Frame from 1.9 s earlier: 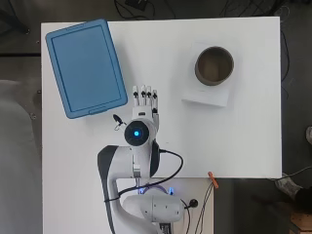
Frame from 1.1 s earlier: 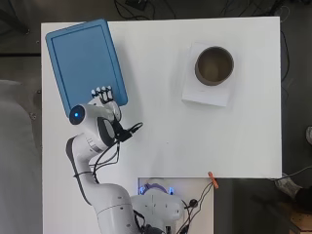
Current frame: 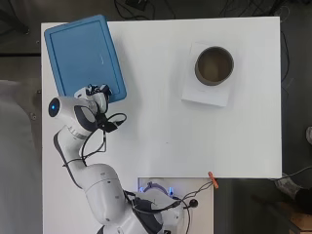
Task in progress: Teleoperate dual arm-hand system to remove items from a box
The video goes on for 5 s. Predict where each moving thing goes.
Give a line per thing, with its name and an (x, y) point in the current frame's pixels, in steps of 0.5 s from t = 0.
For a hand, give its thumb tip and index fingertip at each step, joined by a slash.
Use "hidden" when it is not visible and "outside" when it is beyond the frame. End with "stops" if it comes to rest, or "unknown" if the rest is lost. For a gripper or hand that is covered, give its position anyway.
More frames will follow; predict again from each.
blue plastic lid: (85, 64) (79, 48) (76, 40) (76, 40) (76, 40) (72, 43) (72, 50) (72, 51) (70, 36) (68, 30) (66, 27)
small red and white item: hidden hidden (98, 88) (98, 88) hidden hidden hidden hidden hidden hidden (99, 74)
white five-fingered robot hand: (84, 101)/(89, 88) (72, 88)/(70, 73) (75, 88)/(75, 74) (92, 89)/(100, 79) (106, 75)/(115, 66) (98, 79)/(105, 70) (75, 105)/(80, 97) (78, 102)/(83, 95) (90, 81)/(97, 72) (90, 77)/(97, 68) (90, 77)/(96, 68)

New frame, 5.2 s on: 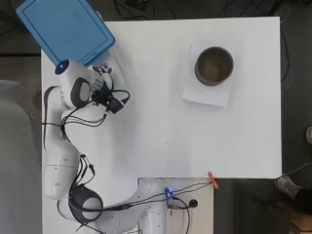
small red and white item: (99, 74) hidden (105, 72) hidden hidden (98, 67) hidden hidden hidden hidden hidden
white five-fingered robot hand: (89, 77)/(95, 68) (96, 71)/(104, 63) (98, 76)/(107, 67) (91, 73)/(98, 62) (101, 73)/(109, 64) (86, 72)/(90, 64) (181, 57)/(182, 45) (188, 58)/(189, 47) (194, 60)/(197, 50) (201, 62)/(205, 52) (216, 60)/(222, 50)

